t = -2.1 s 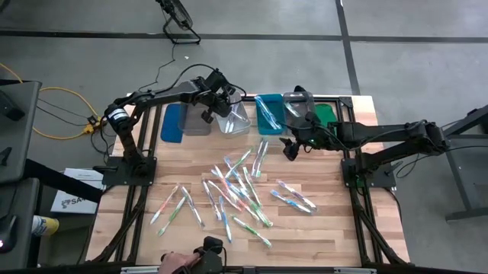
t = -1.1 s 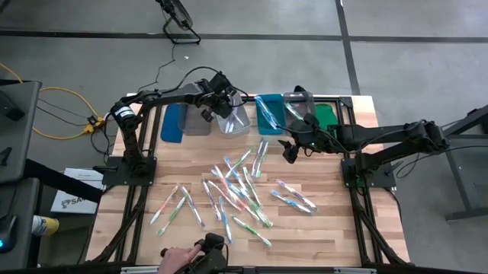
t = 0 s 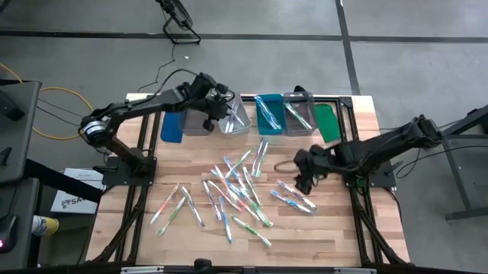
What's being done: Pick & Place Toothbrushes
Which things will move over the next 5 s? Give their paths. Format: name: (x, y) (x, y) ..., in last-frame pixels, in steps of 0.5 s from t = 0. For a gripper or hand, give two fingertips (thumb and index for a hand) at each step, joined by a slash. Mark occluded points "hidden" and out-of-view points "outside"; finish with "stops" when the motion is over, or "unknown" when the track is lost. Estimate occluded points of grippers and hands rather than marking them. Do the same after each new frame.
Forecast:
wrapped purple toothbrush: (297, 194) (297, 194) (297, 194) (297, 194) (297, 194) (296, 194) (294, 188) (286, 167) (269, 144) (256, 129) (251, 126)
robot's left gripper: (233, 109)/(231, 114) (237, 123)/(235, 128) (237, 125)/(235, 130) (236, 126)/(235, 131) (236, 127)/(235, 131) (236, 127)/(234, 132) (235, 127)/(234, 132) (236, 127)/(234, 132) (238, 129)/(236, 134) (243, 121)/(242, 130) (247, 120)/(245, 134)
robot's right gripper: (294, 179)/(299, 167) (296, 197)/(302, 186) (295, 200)/(303, 191) (295, 198)/(302, 191) (295, 195)/(302, 187) (296, 193)/(301, 188) (295, 185)/(295, 184) (280, 165)/(280, 165) (260, 141)/(260, 141) (248, 127)/(248, 127) (244, 123)/(245, 123)

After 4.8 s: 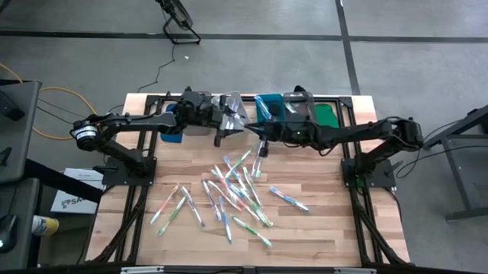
wrapped purple toothbrush: (252, 126) (248, 125) (249, 126) (238, 115) (236, 115) (234, 116) stops
hand on the left: outside outside outside outside outside (189, 272)/(197, 264) (188, 272)/(195, 264) (187, 272)/(194, 261) (185, 272)/(192, 260) (181, 272)/(187, 265) outside
robot's left gripper: (245, 117)/(244, 130) (248, 123)/(246, 135) (247, 129)/(247, 130) (239, 115)/(239, 115) (233, 104)/(233, 105) (229, 107)/(229, 108) (227, 105)/(227, 106) (227, 106)/(226, 109) (228, 104)/(225, 110) (228, 97)/(226, 104) (227, 106)/(225, 113)
robot's right gripper: (245, 126)/(245, 126) (241, 124)/(241, 124) (241, 125)/(241, 124) (254, 128)/(258, 118) (261, 138)/(264, 128) (261, 139)/(264, 129) (261, 139)/(264, 129) (261, 139)/(264, 129) (262, 140)/(266, 130) (273, 152)/(277, 143) (290, 189)/(294, 181)

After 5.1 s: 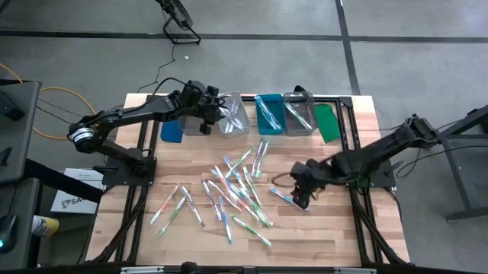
wrapped blue toothbrush: (290, 199) (290, 199) (290, 199) (290, 199) (288, 196) (280, 179) (273, 144) (272, 129) (270, 115) stops
robot's left gripper: (227, 107)/(226, 115) (230, 112)/(229, 120) (231, 115)/(230, 123) stops
robot's right gripper: (291, 193)/(295, 185) (292, 205)/(295, 196) (292, 205)/(296, 197) (294, 204)/(296, 199) (294, 203)/(294, 202) (284, 183)/(285, 183) (276, 145)/(277, 144) (273, 113)/(273, 112) (272, 110)/(272, 110) (272, 114)/(273, 114) (273, 117)/(274, 116)

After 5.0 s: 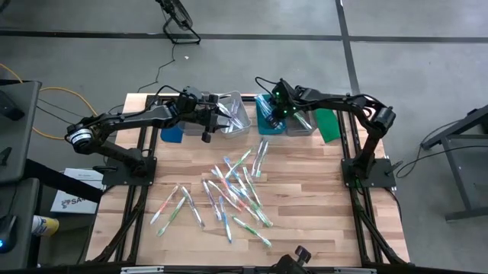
robot's right gripper: (273, 117)/(274, 116) (272, 117)/(274, 115) (262, 102)/(262, 102) (258, 100)/(258, 100) (264, 101)/(264, 101) (271, 105)/(271, 105) (276, 128)/(277, 124) (271, 153)/(267, 145) (265, 162)/(260, 155) (263, 165)/(258, 159) (267, 168)/(264, 161)

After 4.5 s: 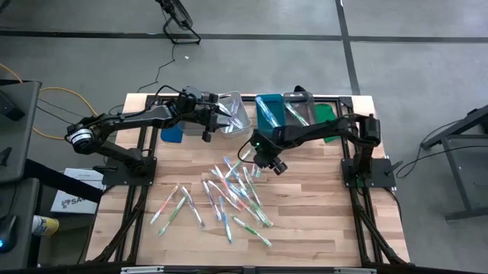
wrapped green toothbrush: (262, 158) (268, 161) (275, 164) (283, 158) (293, 123) (299, 112) stops
robot's right gripper: (263, 165)/(258, 159) (267, 168)/(264, 161) (268, 169)/(268, 168) (276, 159)/(277, 159) (289, 117)/(290, 117) (297, 105)/(297, 105) (296, 109)/(296, 109) (299, 106)/(302, 105) (302, 102)/(308, 99) (286, 127)/(290, 121) (262, 142)/(261, 134)

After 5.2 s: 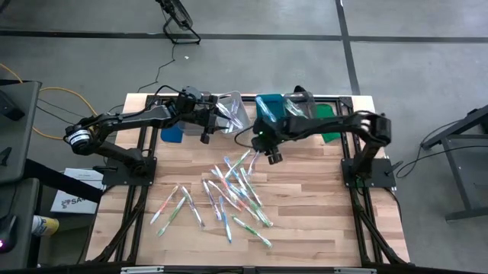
wrapped purple toothbrush: (256, 156) (256, 157) (257, 158) (257, 159) (264, 156) (266, 143) (261, 141) (262, 141) (260, 141) (257, 140) (256, 140)
robot's left gripper: (230, 119)/(229, 127) (230, 119)/(229, 127) (230, 119)/(228, 127) (230, 120)/(228, 127) (230, 120)/(228, 127) (230, 120)/(228, 127) (236, 132)/(233, 140) (250, 134)/(249, 143) (253, 136)/(252, 145) (255, 139)/(254, 148) (255, 141)/(255, 144)
robot's right gripper: (261, 149)/(258, 141) (259, 155)/(256, 147) (260, 160)/(257, 153) (262, 162)/(262, 162) (270, 162)/(270, 162) (264, 146)/(264, 146) (257, 137)/(257, 137) (257, 139)/(257, 139) (256, 140)/(256, 140) (252, 139)/(252, 139) (252, 140)/(252, 139)

